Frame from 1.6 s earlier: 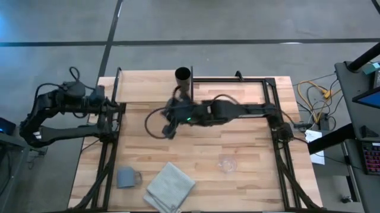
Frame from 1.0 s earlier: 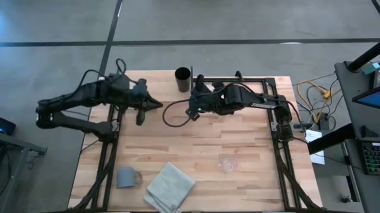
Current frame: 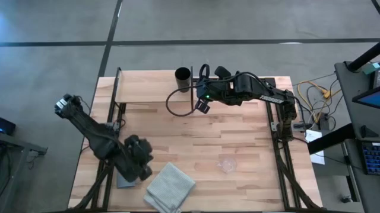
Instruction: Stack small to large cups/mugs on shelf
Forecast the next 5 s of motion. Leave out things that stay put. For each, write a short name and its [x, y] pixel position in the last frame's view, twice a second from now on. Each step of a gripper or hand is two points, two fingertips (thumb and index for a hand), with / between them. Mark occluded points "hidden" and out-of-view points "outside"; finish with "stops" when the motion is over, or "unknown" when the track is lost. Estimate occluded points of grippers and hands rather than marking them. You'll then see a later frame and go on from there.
robot's left gripper: [152, 158]/[152, 158] [138, 177]/[138, 177] [121, 195]/[121, 195] [122, 198]/[122, 198] outside outside [118, 209]/outside [114, 198]/[116, 203] [115, 192]/[117, 196] [118, 190]/[121, 194] [121, 191]/[123, 195]
robot's right gripper: [202, 87]/[202, 87] [191, 97]/[191, 97] [171, 116]/[171, 116] [165, 130]/[165, 130] [165, 130]/[165, 130] [165, 130]/[165, 130] [165, 130]/[165, 130] [156, 143]/[156, 143] [143, 149]/[143, 149] stops

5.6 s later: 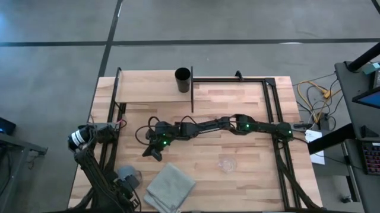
robot's left gripper: [121, 188]/[124, 192] [121, 188]/[124, 192] [121, 188]/[124, 192] [122, 189]/[122, 189] [122, 189]/[122, 189] [123, 190]/[123, 190] [120, 189]/[124, 194] [123, 190]/[125, 192] [123, 196]/[125, 199] [130, 206]/[133, 209] [147, 202]/[149, 204]
robot's right gripper: [142, 155]/[142, 155] [138, 157]/[138, 157] [139, 163]/[139, 163] [139, 164]/[139, 164] [138, 164]/[138, 164] [138, 163]/[138, 163] [138, 163]/[138, 163] [138, 159]/[138, 159] [138, 154]/[138, 154] [139, 155]/[139, 155] [141, 157]/[141, 157]

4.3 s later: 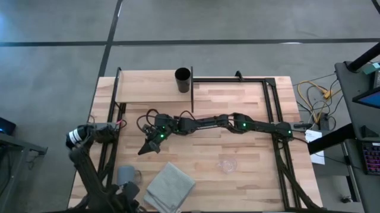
blue-gray mug: [128, 176] [128, 176] [128, 176] [128, 176] [128, 176] [128, 176] [134, 171] [145, 163] stops
robot's left gripper: [132, 202]/[136, 205] [145, 202]/[147, 205] [150, 202]/[151, 203] outside [109, 191]/[109, 192] [112, 185]/[112, 186] [119, 177]/[119, 178] [136, 159]/[137, 160] [141, 145]/[142, 145] [135, 132]/[136, 132] [130, 131]/[130, 132]
robot's right gripper: [138, 154]/[138, 154] [139, 156]/[139, 156] [140, 156]/[140, 156] [139, 149]/[139, 149] [136, 144]/[136, 144] [133, 140]/[133, 140] [132, 143]/[132, 143] [133, 138]/[133, 138] [152, 124]/[152, 124] [167, 142]/[167, 142] [147, 173]/[147, 173]

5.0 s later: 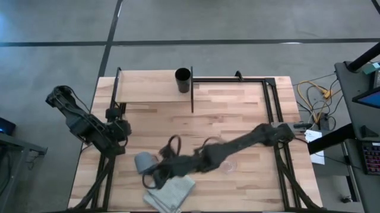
blue-gray mug: [145, 163] [145, 163] [145, 163] [146, 162] [149, 160] [151, 154] [149, 151] stops
robot's left gripper: [130, 131]/[130, 132] [129, 140]/[129, 140] [126, 157]/[126, 158] [131, 168]/[131, 169] [147, 171]/[147, 172] [156, 166]/[155, 167] [153, 160]/[153, 161] [151, 159]/[151, 160] [153, 161]/[152, 161] stops
robot's right gripper: [147, 173]/[147, 173] [135, 189]/[135, 189] [136, 188]/[136, 188] [138, 182]/[138, 182] [148, 185]/[148, 185] [151, 180]/[151, 180] [135, 175]/[135, 175] [130, 178]/[130, 178] [127, 175]/[127, 175] [129, 170]/[129, 170] [129, 169]/[129, 169]

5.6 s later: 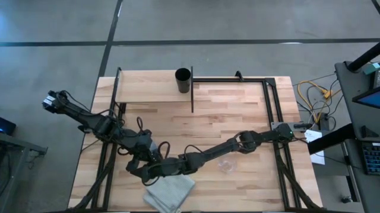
robot's left gripper: [154, 161]/[154, 162] [154, 162]/[154, 163] [154, 162]/[154, 163] [144, 147]/[143, 148] [141, 147]/[141, 148] [143, 150]/[143, 150] [138, 149]/[138, 150] [134, 156]/[134, 157] [136, 157]/[136, 158] [139, 156]/[139, 157] [140, 155]/[141, 156]
robot's right gripper: [130, 170]/[131, 169] [129, 172]/[132, 171] [129, 176]/[132, 176] [138, 182]/[141, 181] [163, 160]/[167, 157] [163, 147]/[166, 144] [159, 151]/[162, 148] [156, 148]/[159, 145] [155, 149]/[158, 146] [154, 150]/[157, 148] [153, 150]/[156, 148]

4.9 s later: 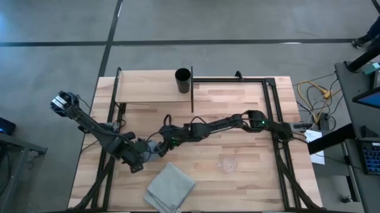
blue-gray mug: [151, 151] [152, 150] [154, 140] [151, 136] [156, 131] [160, 124] [159, 111] [162, 110] [165, 109] stops
passerby's hand: outside outside [357, 3]/[359, 7] [303, 1]/[306, 2] [248, 4]/[251, 8] [201, 7]/[205, 12] [160, 4]/[163, 9] [128, 8]/[132, 13] [96, 12]/[101, 16] [60, 12]/[65, 18] [30, 17]/[36, 23]
robot's left gripper: [140, 155]/[140, 156] [141, 155]/[141, 156] [139, 155]/[139, 156] [136, 154]/[136, 154] [135, 148]/[135, 149] [136, 147]/[136, 147] [137, 136]/[137, 137] [144, 123]/[145, 124] [156, 123]/[157, 124] [158, 126]/[158, 127] [150, 117]/[150, 118]
robot's right gripper: [153, 150]/[156, 148] [153, 148]/[156, 147] [153, 145]/[153, 145] [150, 140]/[150, 140] [155, 136]/[155, 136] [160, 131]/[160, 131] [161, 121]/[161, 121] [165, 110]/[165, 110] [169, 116]/[169, 116] [172, 119]/[172, 119] [172, 120]/[172, 120]

